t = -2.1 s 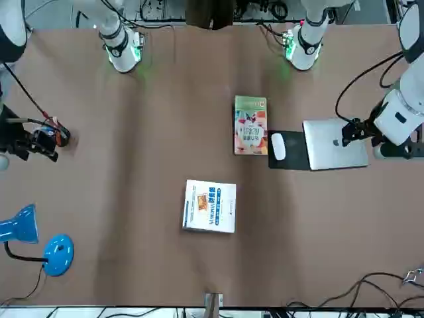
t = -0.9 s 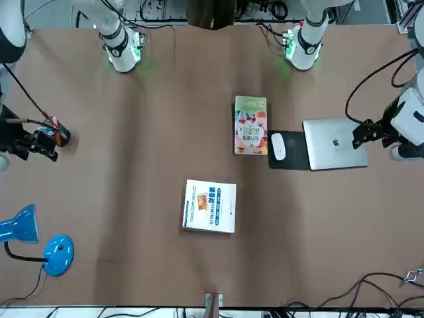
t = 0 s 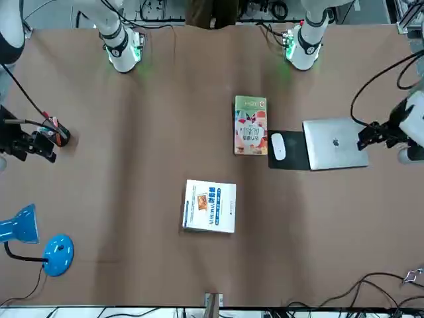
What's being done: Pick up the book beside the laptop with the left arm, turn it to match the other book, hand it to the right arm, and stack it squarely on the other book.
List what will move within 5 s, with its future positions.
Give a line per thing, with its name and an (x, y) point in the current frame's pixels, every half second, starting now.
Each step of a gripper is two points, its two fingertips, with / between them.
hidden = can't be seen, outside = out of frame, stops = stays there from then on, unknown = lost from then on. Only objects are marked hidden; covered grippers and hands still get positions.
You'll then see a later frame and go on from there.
colorful green and pink book: (250, 125) (250, 125) (250, 125) (250, 125) (250, 125) (250, 125) (250, 125) (250, 125) (249, 129) (247, 139) (247, 149)
right gripper: (359, 148)/(389, 146) (344, 130)/(366, 129) (316, 107)/(330, 110) (293, 99)/(305, 104) (277, 99)/(287, 104) (266, 104)/(274, 110) (261, 106)/(268, 111) (257, 107)/(264, 112) (258, 110)/(262, 113) (258, 119)/(261, 122) (260, 129)/(262, 131)

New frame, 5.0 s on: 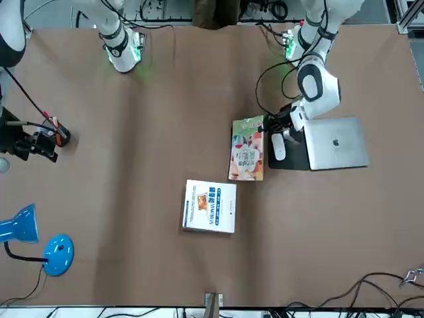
colorful green and pink book: (247, 149) (250, 156) (254, 161) (257, 162) (261, 157) (260, 157) (243, 172) (225, 186) (217, 195) (215, 200) (213, 197)
right gripper: (260, 129)/(262, 131) (261, 137)/(263, 139) (266, 143)/(269, 145) (273, 147)/(276, 149) (281, 144)/(283, 147) (280, 147)/(282, 150) (261, 165)/(263, 168) (242, 183)/(244, 186) (233, 194)/(235, 197) (233, 201)/(235, 204) (229, 201)/(231, 204)

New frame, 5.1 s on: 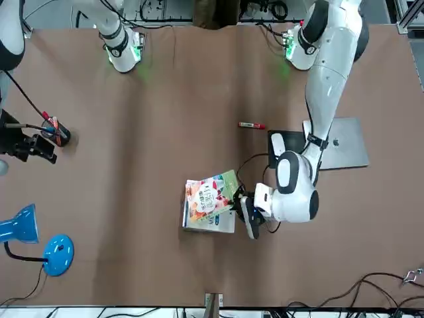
left gripper: (54, 162)/(26, 161) (56, 162)/(27, 161) (62, 168)/(46, 167) (64, 176)/(56, 171) (122, 185)/(112, 178) (180, 193)/(168, 185) (197, 193)/(180, 190) (213, 194)/(192, 194) (224, 194)/(200, 195) (225, 197)/(201, 196) (223, 203)/(199, 202)
right gripper: (229, 201)/(231, 204) (225, 201)/(227, 205) (226, 201)/(227, 209) (223, 192)/(230, 219) (251, 188)/(262, 205) (280, 185)/(293, 191) (305, 158)/(324, 163) (330, 131)/(355, 134) (345, 114)/(374, 116) (347, 114)/(376, 116) (350, 120)/(379, 121)

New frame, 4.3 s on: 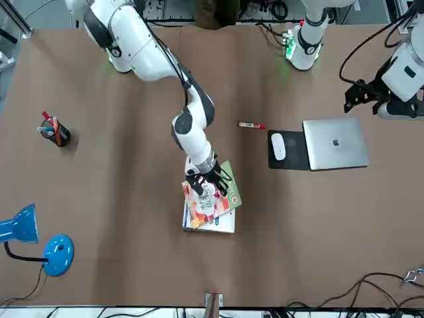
colorful green and pink book: (212, 194) (211, 197) (210, 200) (209, 203) stops
left gripper: (225, 195)/(201, 193) (224, 201)/(199, 199) (222, 206)/(197, 205) (221, 212)/(195, 211) (221, 215)/(195, 214) (222, 217)/(195, 215) (228, 213)/(198, 211) (194, 213)/(167, 205) (148, 202)/(122, 194) (92, 184)/(66, 179) (54, 168)/(28, 164)
right gripper: (346, 111)/(374, 113) (349, 117)/(378, 119) (352, 123)/(381, 124) (355, 129)/(384, 130) (354, 130)/(384, 131) (356, 131)/(385, 131) stops

